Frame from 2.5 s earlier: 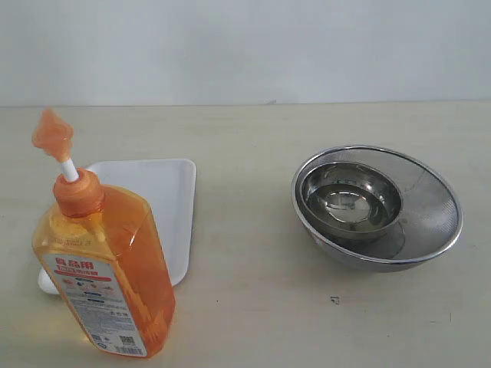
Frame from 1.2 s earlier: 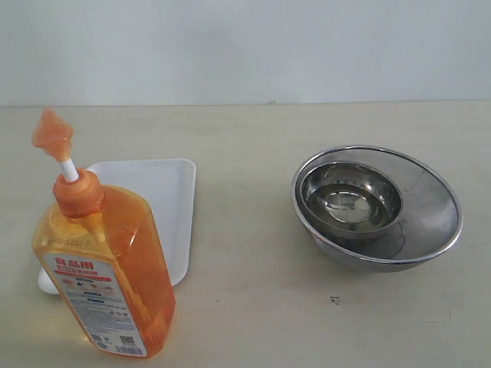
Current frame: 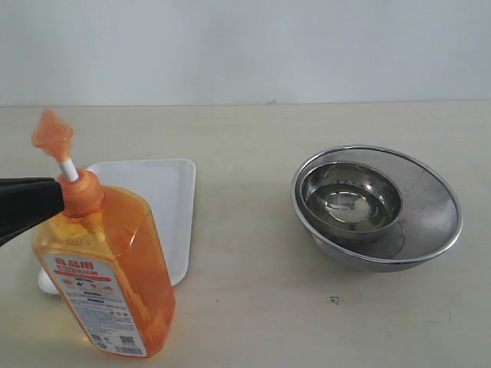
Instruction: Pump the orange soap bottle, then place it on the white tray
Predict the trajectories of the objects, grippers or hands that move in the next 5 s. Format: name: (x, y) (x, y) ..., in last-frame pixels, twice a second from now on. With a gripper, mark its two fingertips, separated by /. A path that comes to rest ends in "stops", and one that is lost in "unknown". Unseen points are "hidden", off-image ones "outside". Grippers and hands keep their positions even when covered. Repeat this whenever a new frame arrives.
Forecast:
orange soap pump bottle: (106, 257) (106, 257) (106, 257) (106, 257) (109, 260) (127, 284) (121, 251) (131, 169) (191, 142) (210, 140) (219, 150)
robot's left gripper: (51, 184)/(53, 186) (54, 188)/(58, 192) (28, 172)/(75, 202) (56, 175)/(102, 200) (78, 174)/(103, 192) (103, 189)/(117, 209) (95, 153)/(111, 167) (86, 49)/(110, 46) (163, 50)/(193, 43) (167, 53)/(196, 40) (170, 65)/(203, 54)

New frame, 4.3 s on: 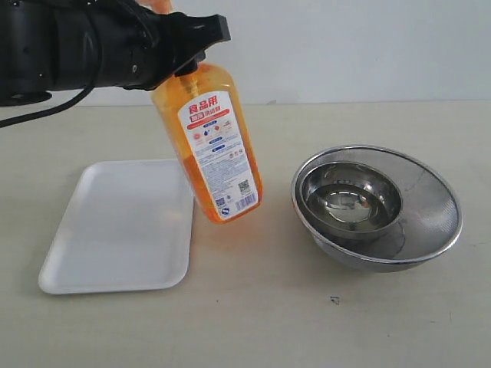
orange soap pump bottle: (207, 132) (215, 151) (226, 148) (233, 155) (240, 161) (244, 163) (236, 165) (235, 166) (234, 167) (232, 166) (229, 164)
robot's left gripper: (166, 54)/(197, 44) (178, 79)/(210, 69) (182, 67)/(215, 55) (195, 82)/(227, 72) (210, 84)/(244, 78) (199, 71)/(255, 67) (185, 74)/(242, 79) (206, 79)/(262, 88) (203, 89)/(260, 99) (222, 98)/(255, 106) (209, 97)/(242, 97)

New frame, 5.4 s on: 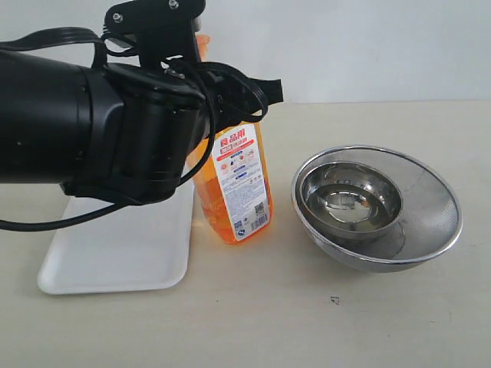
orange soap pump bottle: (227, 163) (225, 162) (238, 163) (245, 163) stops
robot's left gripper: (191, 97)/(223, 91) (184, 96)/(216, 87) (196, 90)/(247, 79) (191, 97)/(264, 92) (200, 70)/(277, 84) (175, 112)/(249, 137) (187, 114)/(264, 140) (262, 165)/(334, 223) (272, 196)/(340, 260) (240, 202)/(288, 291) (159, 143)/(213, 238)

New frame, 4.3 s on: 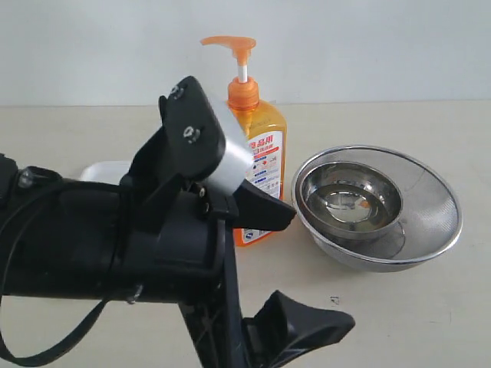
robot's left gripper: (290, 213)/(346, 308) (166, 150)/(217, 249) (158, 143)/(213, 235) (159, 144)/(214, 237) (184, 162)/(231, 275) (141, 152)/(202, 223) (161, 167)/(214, 265) (166, 171)/(217, 279) (129, 121)/(188, 195) (142, 132)/(195, 176) (140, 122)/(192, 169)

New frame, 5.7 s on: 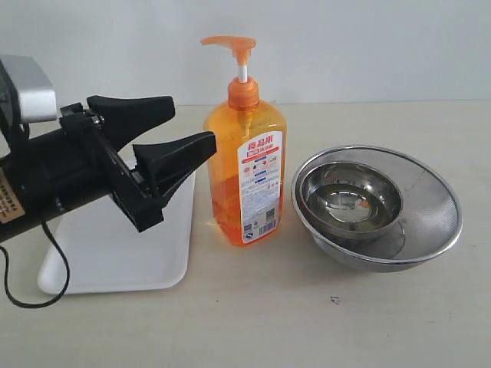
orange soap pump bottle: (245, 163) (245, 163) (245, 163) (245, 163) (246, 163) (241, 164) (243, 157) (235, 158) (229, 158) stops
robot's left gripper: (172, 102)/(210, 134) (209, 88)/(242, 117) (225, 80)/(257, 107) (230, 81)/(258, 104) (233, 85)/(250, 98) (227, 84)/(245, 94) (212, 77)/(234, 87) (214, 71)/(239, 76) (194, 57)/(201, 57) (199, 66)/(203, 66) (184, 89)/(245, 102)

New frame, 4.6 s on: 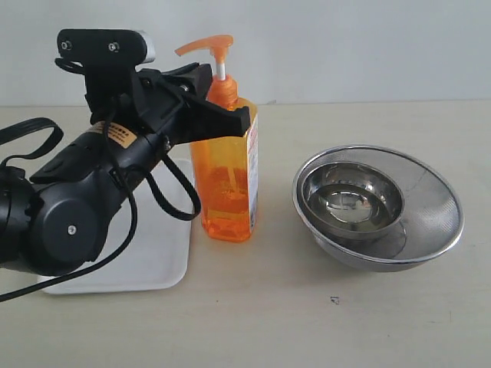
orange soap pump bottle: (225, 157) (225, 157) (226, 157) (226, 157) (226, 157) (226, 157) (226, 157) (227, 156) (234, 151) stops
robot's left gripper: (199, 69)/(205, 69) (189, 101)/(249, 118) (158, 136)/(218, 155) (177, 152)/(233, 176) (182, 178)/(235, 199) (187, 179)/(246, 201) (190, 181)/(256, 207) (192, 177)/(258, 203) (210, 169)/(275, 194) (206, 165)/(271, 190) (195, 162)/(262, 183)

